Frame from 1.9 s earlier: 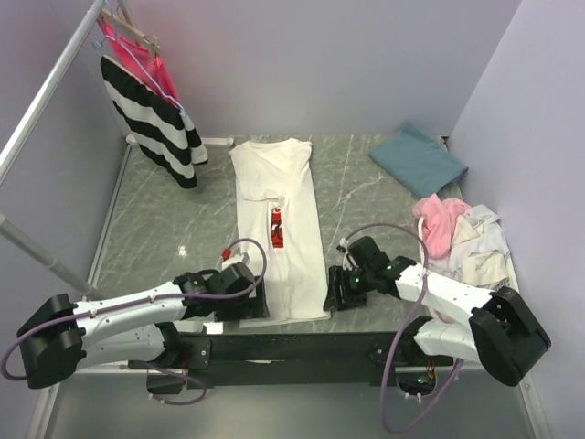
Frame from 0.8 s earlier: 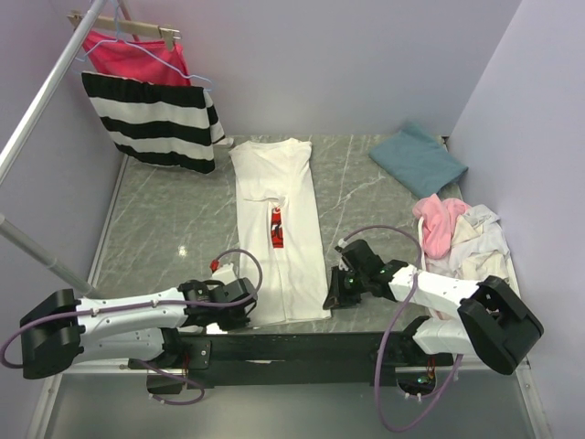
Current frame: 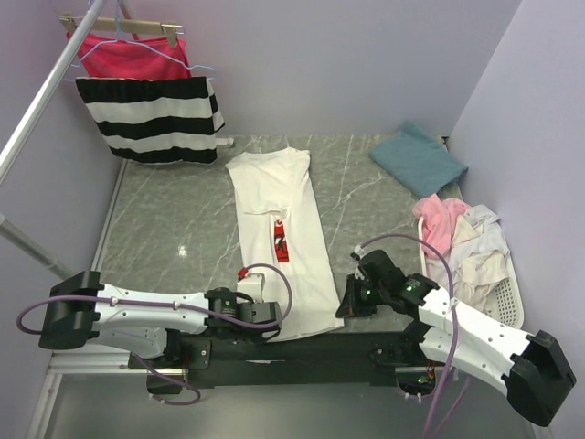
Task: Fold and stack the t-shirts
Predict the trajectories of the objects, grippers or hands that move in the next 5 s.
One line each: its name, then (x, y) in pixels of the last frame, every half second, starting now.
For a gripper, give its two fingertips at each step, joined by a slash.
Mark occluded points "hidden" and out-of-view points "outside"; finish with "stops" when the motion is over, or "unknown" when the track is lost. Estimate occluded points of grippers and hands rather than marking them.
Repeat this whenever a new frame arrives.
white t-shirt: (282, 243) (278, 228) (277, 217) (277, 213) stops
robot's left gripper: (257, 337)/(257, 337) (252, 291)/(252, 291) (245, 254)/(245, 254) (245, 234)/(245, 234) (220, 222)/(250, 217) (245, 219)/(275, 217) (234, 225)/(261, 220) (218, 221)/(246, 216) (220, 258)/(248, 252) (231, 271)/(254, 264) (247, 261)/(249, 260)
robot's right gripper: (337, 315)/(337, 315) (322, 275)/(322, 275) (316, 241)/(316, 241) (314, 224)/(314, 224) (315, 201)/(323, 202) (296, 218)/(303, 219) (298, 221)/(305, 222) (311, 213)/(322, 214) (325, 246)/(337, 248) (318, 253)/(329, 256) (313, 252)/(321, 255)

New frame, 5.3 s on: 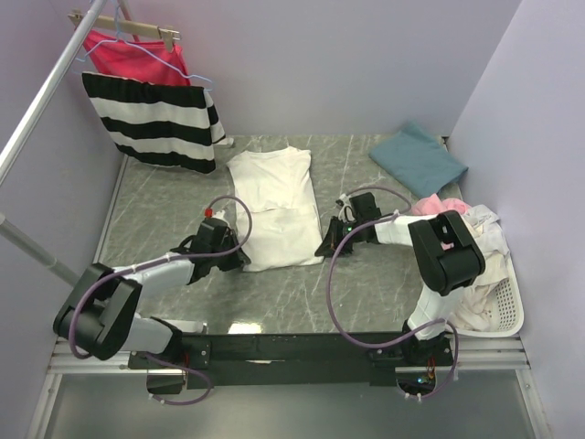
white t-shirt: (277, 209) (282, 218) (288, 228) (287, 210) (286, 198) (286, 197) (286, 197) stops
robot's left gripper: (249, 260)/(249, 260) (247, 274)/(247, 274) (249, 261)/(249, 261) (248, 199)/(248, 199) (243, 179)/(257, 176) (240, 155)/(266, 150) (260, 174)/(283, 171) (263, 172)/(284, 169) (262, 158)/(284, 158) (265, 181)/(285, 181) (253, 172)/(274, 169)
robot's right gripper: (317, 254)/(317, 254) (324, 282)/(324, 282) (322, 261)/(322, 261) (317, 198)/(317, 198) (315, 173)/(322, 175) (312, 152)/(324, 154) (291, 173)/(301, 175) (291, 180)/(301, 183) (297, 171)/(308, 175) stops

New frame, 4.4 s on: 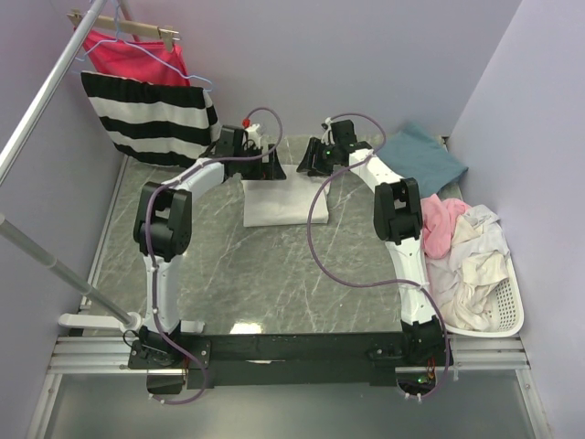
white t-shirt: (286, 197) (283, 194) (280, 192) (279, 192) (278, 192) (276, 195) (271, 202) (266, 209) (289, 196) (371, 160) (406, 153)
robot's left gripper: (265, 178)/(286, 178) (256, 172)/(277, 171) (240, 172)/(264, 168) (226, 180)/(251, 175) (232, 181)/(256, 176) (241, 187)/(263, 182) (241, 196)/(262, 190) (244, 199)/(265, 193) (242, 203)/(265, 197) (237, 202)/(261, 195) (240, 206)/(263, 199)
robot's right gripper: (298, 171)/(308, 174) (299, 171)/(309, 175) (313, 171)/(324, 175) (323, 170)/(335, 174) (315, 182)/(326, 187) (293, 193)/(300, 198) (303, 201)/(314, 206) (274, 214)/(282, 217) (305, 196)/(306, 197) (397, 102)/(399, 103) (406, 163)/(419, 175)

